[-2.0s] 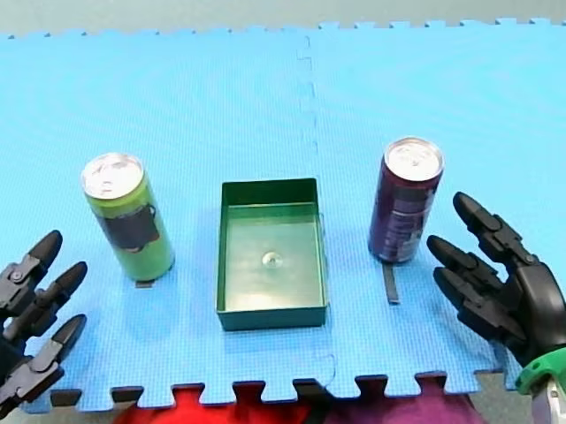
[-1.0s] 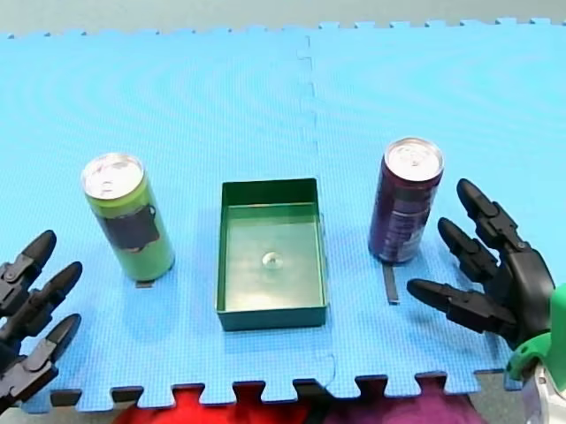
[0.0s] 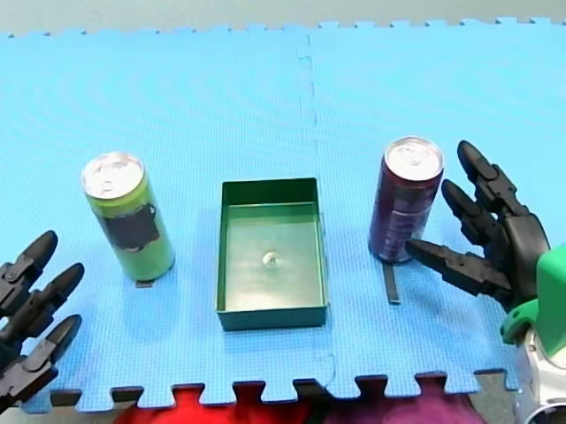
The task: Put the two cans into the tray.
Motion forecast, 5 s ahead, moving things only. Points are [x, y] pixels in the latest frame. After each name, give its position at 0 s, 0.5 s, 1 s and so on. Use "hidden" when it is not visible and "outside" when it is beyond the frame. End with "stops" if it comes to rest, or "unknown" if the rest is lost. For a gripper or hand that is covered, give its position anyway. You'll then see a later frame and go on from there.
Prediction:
purple can: [403, 201] [403, 201] [403, 201] [403, 201] [403, 200] [401, 199] [399, 198] [394, 199] [390, 202] [394, 189] [389, 167]
robot's left hand: [63, 291] [62, 291] [62, 291] [62, 292] [60, 292] [58, 294] [58, 295] [57, 294] [54, 294] [52, 294] [57, 292]
robot's right hand: [428, 215] [412, 211] [400, 211] [397, 211] [395, 204] [390, 197] [386, 196] [370, 201] [367, 209] [374, 203] [361, 163]

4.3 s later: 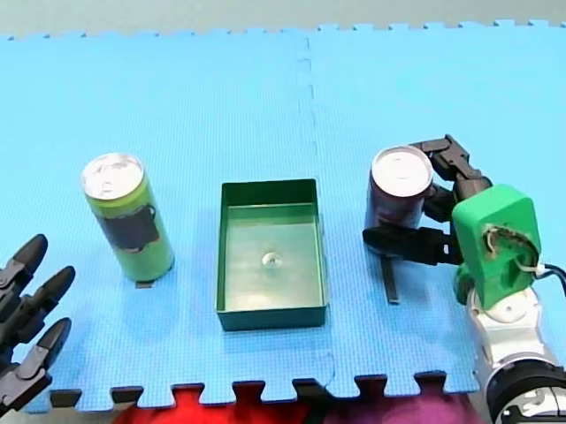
purple can: [396, 200] [392, 177] [387, 155] [380, 143] [356, 128] [332, 114] [298, 122] [268, 136] [269, 146] [273, 154] [276, 167]
robot's left hand: [53, 295] [53, 293] [60, 292] [66, 292] [69, 293] [71, 292] [67, 291] [66, 290] [65, 293] [63, 295] [58, 296]
robot's right hand: [372, 205] [367, 188] [359, 156] [354, 149] [324, 126] [305, 124] [264, 131] [241, 155] [245, 158] [252, 169] [253, 185]

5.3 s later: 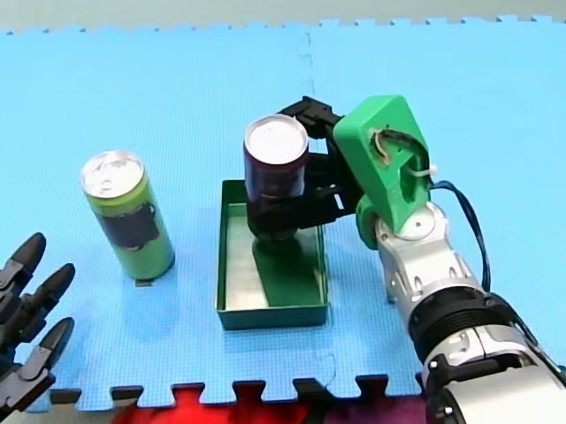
purple can: [275, 177] [279, 186] [281, 189] [286, 192] [290, 192] [294, 189] [295, 191] [294, 193] [291, 190] [287, 188] [286, 188]
robot's right hand: [254, 191] [257, 198] [261, 201] [265, 203] [271, 203] [273, 201] [275, 203] [274, 205] [274, 206] [275, 199] [276, 201]

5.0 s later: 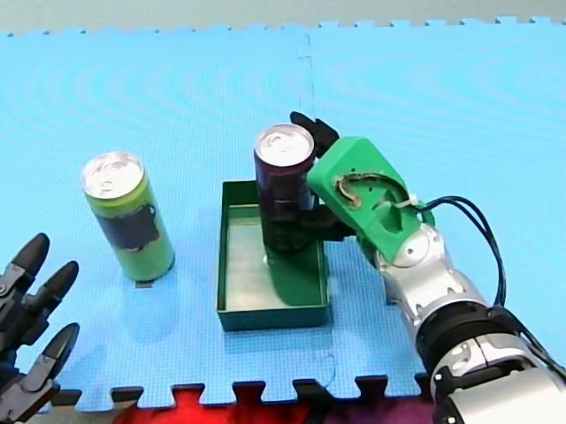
robot's left hand: [58, 300] [58, 298] [58, 297] [57, 298] [58, 297] [57, 298] [52, 297] [45, 297] [37, 296] [33, 267] [37, 239]
robot's right hand: [276, 201] [280, 203] [284, 205] [287, 204] [313, 155] [316, 155] [366, 176] [382, 188] [385, 209] [375, 237] [369, 239]

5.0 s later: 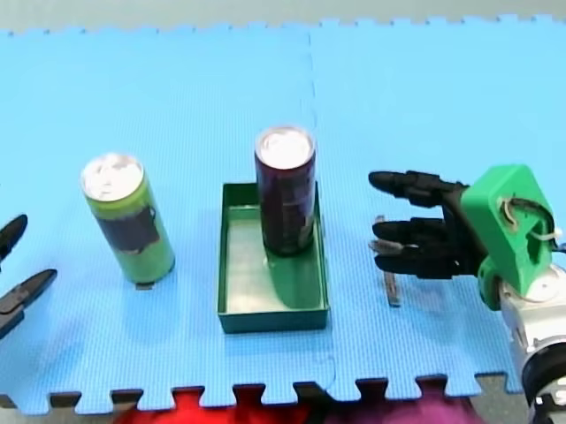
robot's left hand: [36, 236] [39, 223] [67, 232] [82, 242] [80, 233] [84, 230] [93, 231] [103, 213] [104, 211] [110, 210] [118, 206]

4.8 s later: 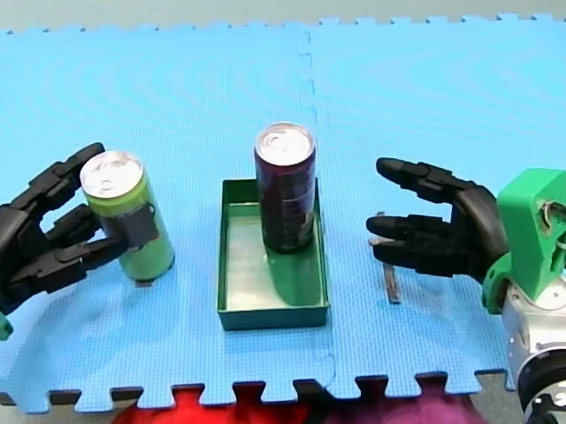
green can: [128, 217] [128, 217] [128, 217] [128, 217] [132, 217] [136, 216] [138, 216] [138, 215] [141, 214] [144, 212] [147, 210]
robot's left hand: [114, 208] [120, 210] [123, 215] [123, 216] [129, 212] [136, 208] [136, 208] [137, 210] [140, 210] [144, 205] [140, 200]
robot's right hand: [368, 233] [368, 233] [369, 231] [369, 230] [370, 230] [370, 230] [372, 230] [374, 230] [376, 229] [379, 227] [379, 225]

